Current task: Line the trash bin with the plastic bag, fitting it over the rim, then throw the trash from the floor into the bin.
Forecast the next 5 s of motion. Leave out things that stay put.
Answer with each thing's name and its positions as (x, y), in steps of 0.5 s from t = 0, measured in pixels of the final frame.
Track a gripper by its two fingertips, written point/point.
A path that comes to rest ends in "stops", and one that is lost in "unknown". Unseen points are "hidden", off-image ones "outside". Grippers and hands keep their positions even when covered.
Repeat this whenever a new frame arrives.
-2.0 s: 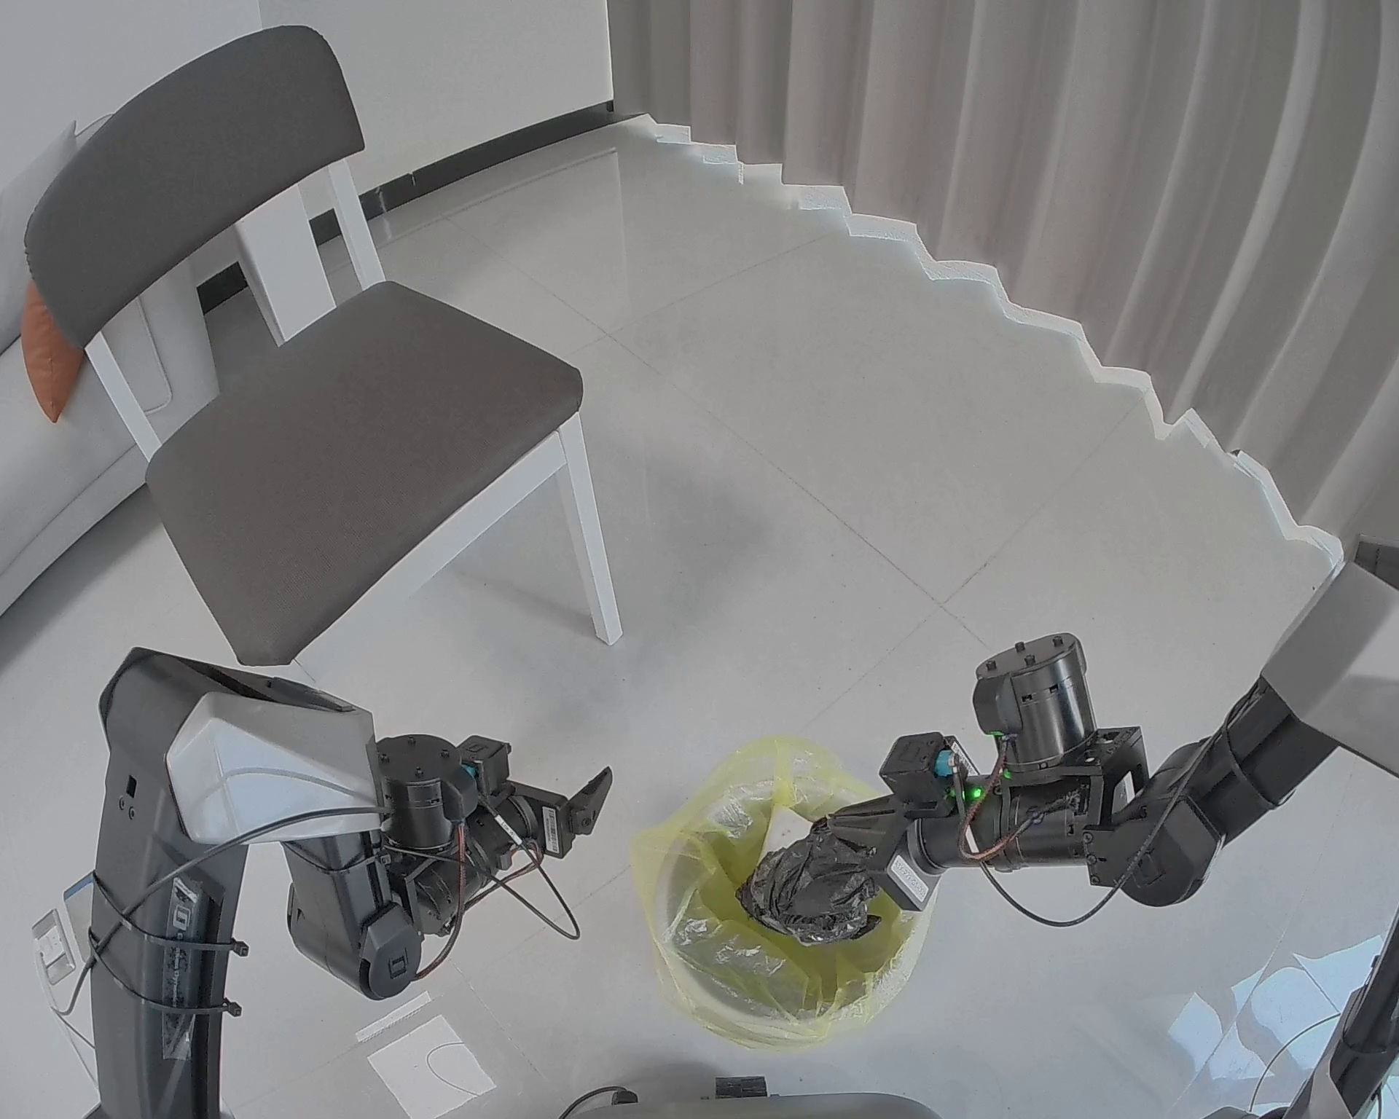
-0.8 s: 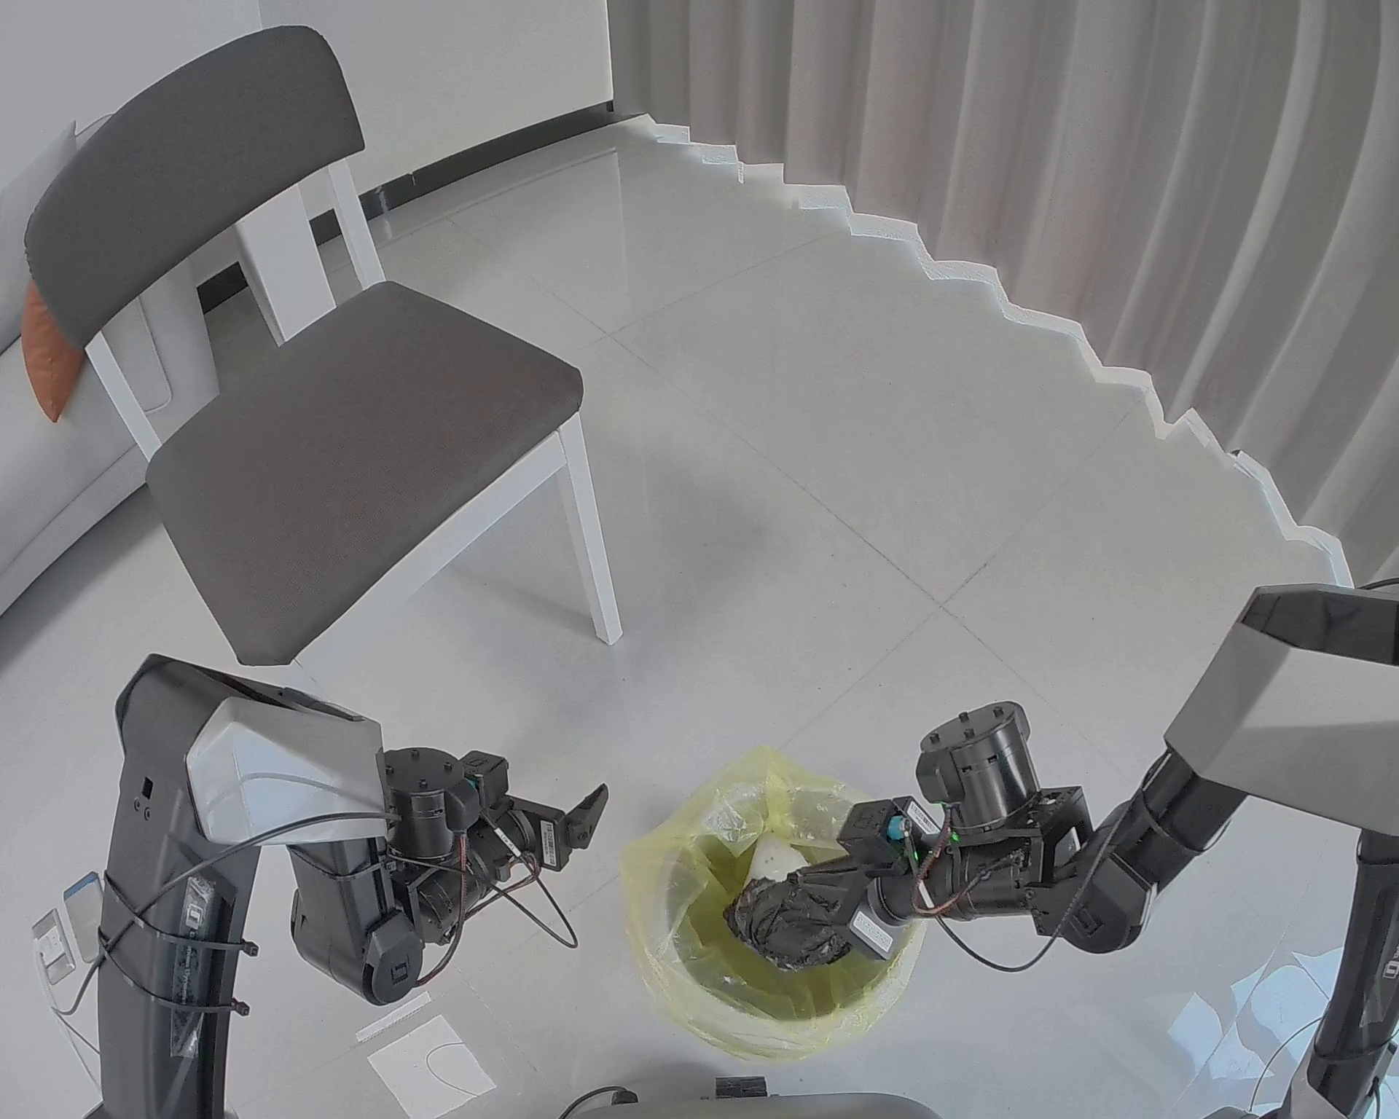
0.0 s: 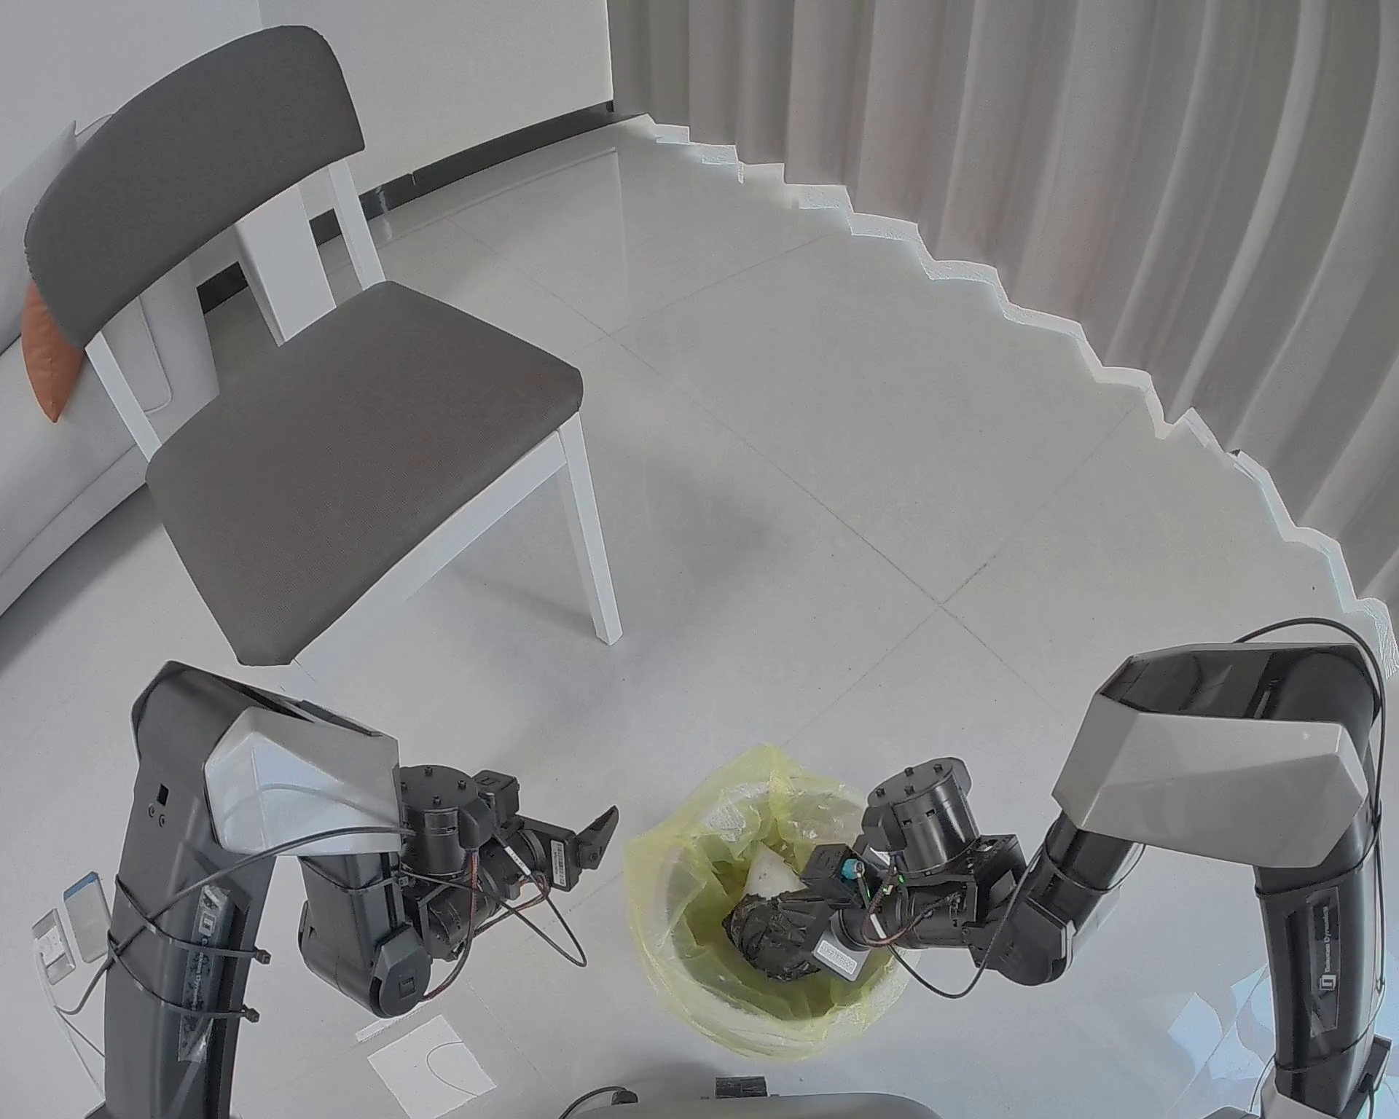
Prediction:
crumpled black plastic trash: (780, 933) (767, 955) stops
robot's left gripper: (521, 790)/(615, 817) (533, 804)/(626, 834) (546, 813)/(638, 846) (559, 807)/(648, 841) (545, 779)/(634, 812) (504, 740)/(599, 771) (500, 744)/(595, 774) (491, 751)/(586, 782) (490, 760)/(585, 793) (452, 753)/(554, 794) (348, 713)/(465, 761)
robot's right gripper: (786, 905)/(788, 901) (762, 949)/(805, 877) (766, 962)/(817, 873) (830, 924)/(892, 829) (949, 852)/(1019, 780) (948, 846)/(1014, 789) (934, 852)/(997, 792) (906, 849)/(967, 791) (986, 815)/(1051, 763) (1065, 752)/(1147, 699) (1188, 752)/(1272, 703)

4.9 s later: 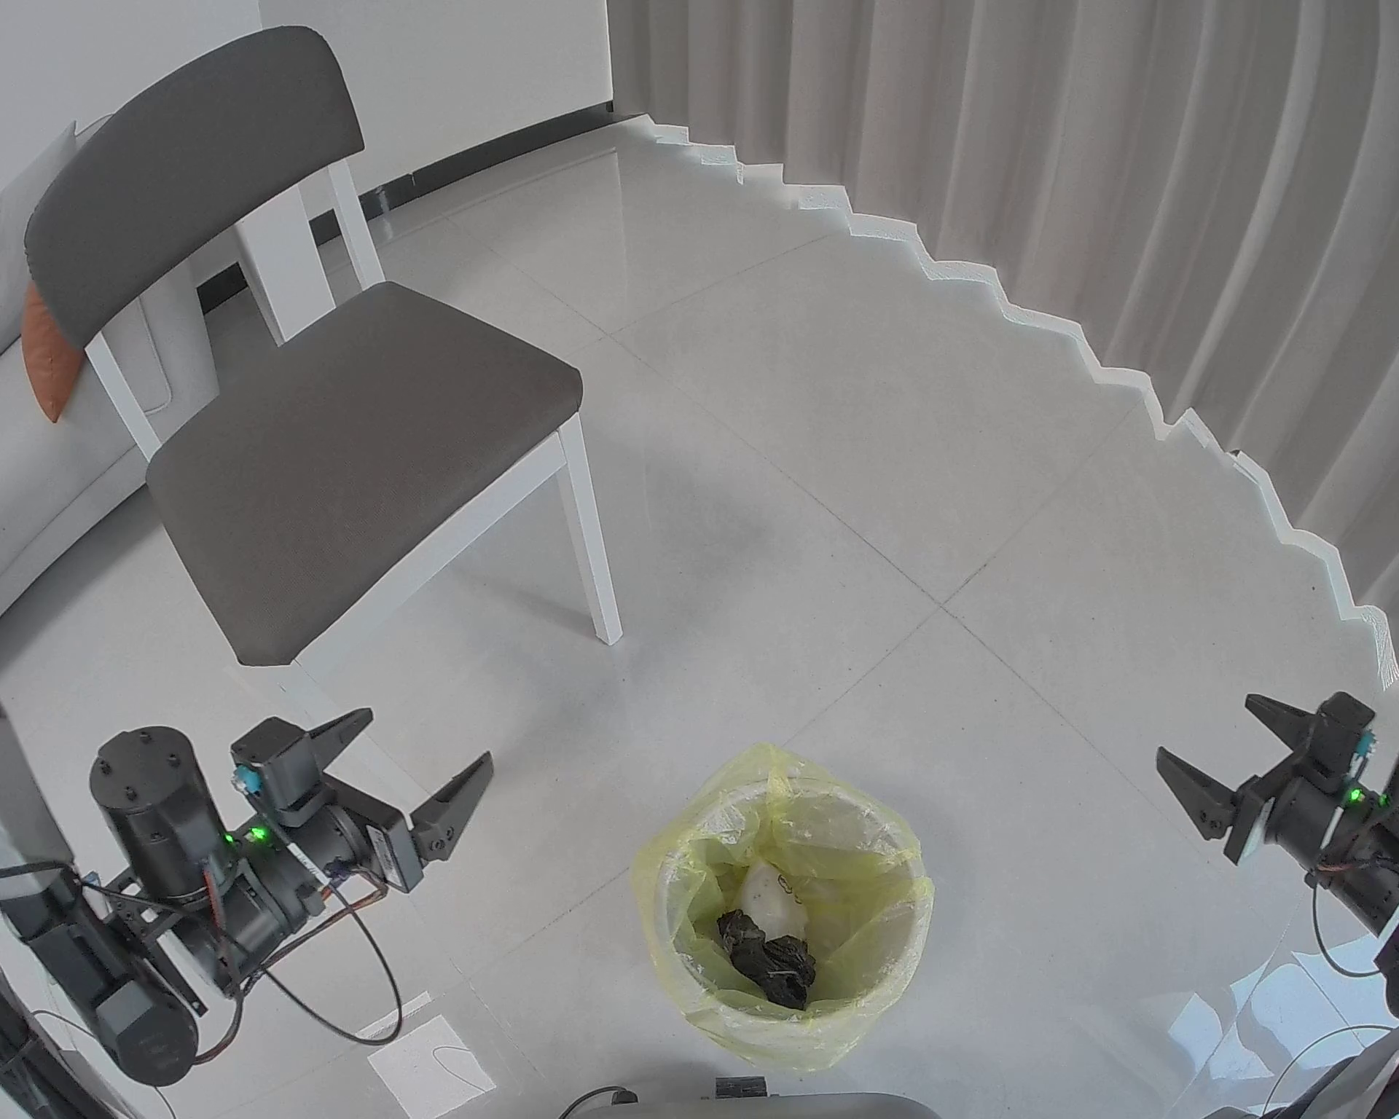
robot's left gripper: (374, 721)/(489, 769) (237, 738)/(350, 790) (136, 737)/(230, 787) (270, 639)/(391, 667) (398, 641)/(523, 667) (415, 664)/(532, 685) (414, 673)/(530, 694) (409, 672)/(523, 692) (412, 678)/(525, 698) (456, 666)/(571, 688) (446, 619)/(566, 640)
robot's right gripper: (1164, 749)/(1248, 701) (1278, 799)/(1349, 747) (1339, 828)/(1393, 767) (1230, 737)/(1296, 689) (1049, 731)/(1121, 694) (935, 814)/(1002, 778) (910, 828)/(976, 795) (902, 834)/(966, 801) (887, 830)/(949, 799) (922, 818)/(982, 785) (1034, 692)/(1102, 658)

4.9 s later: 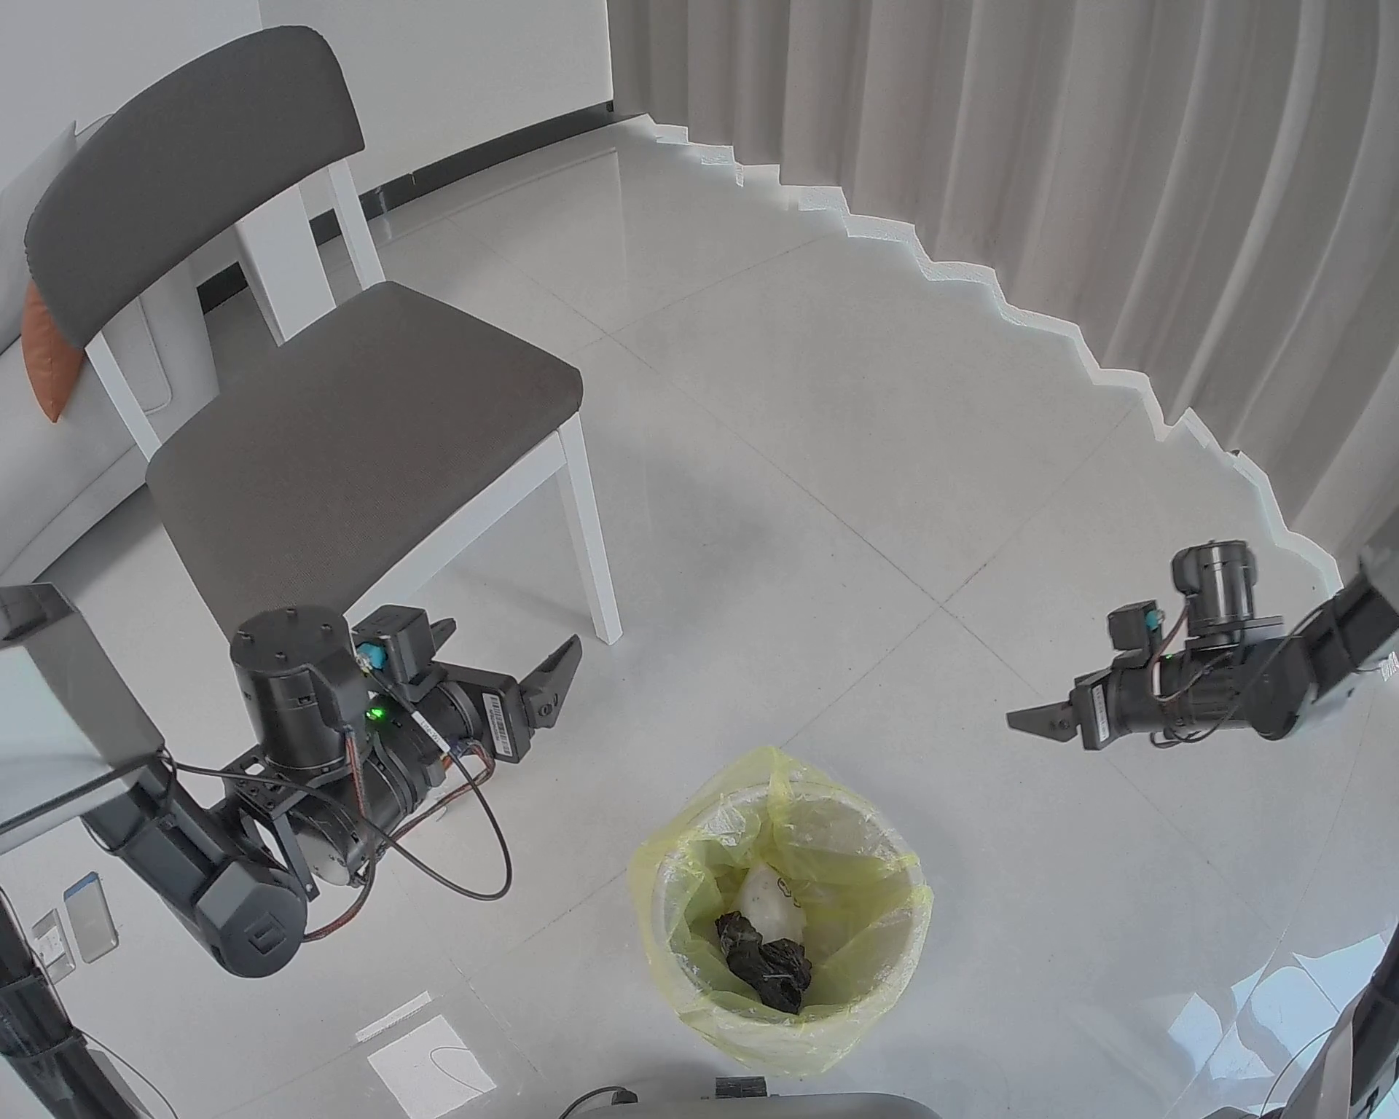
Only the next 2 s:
robot's left gripper: (458, 631)/(576, 653) (350, 585)/(476, 604) (136, 630)/(238, 648) (14, 845)/(77, 852) (38, 934)/(111, 941)
robot's right gripper: (1011, 718)/(1076, 686) (1163, 645)/(1231, 604) (1334, 799)/(1381, 723) (1320, 930)/(1398, 852) (1317, 940)/(1396, 878)

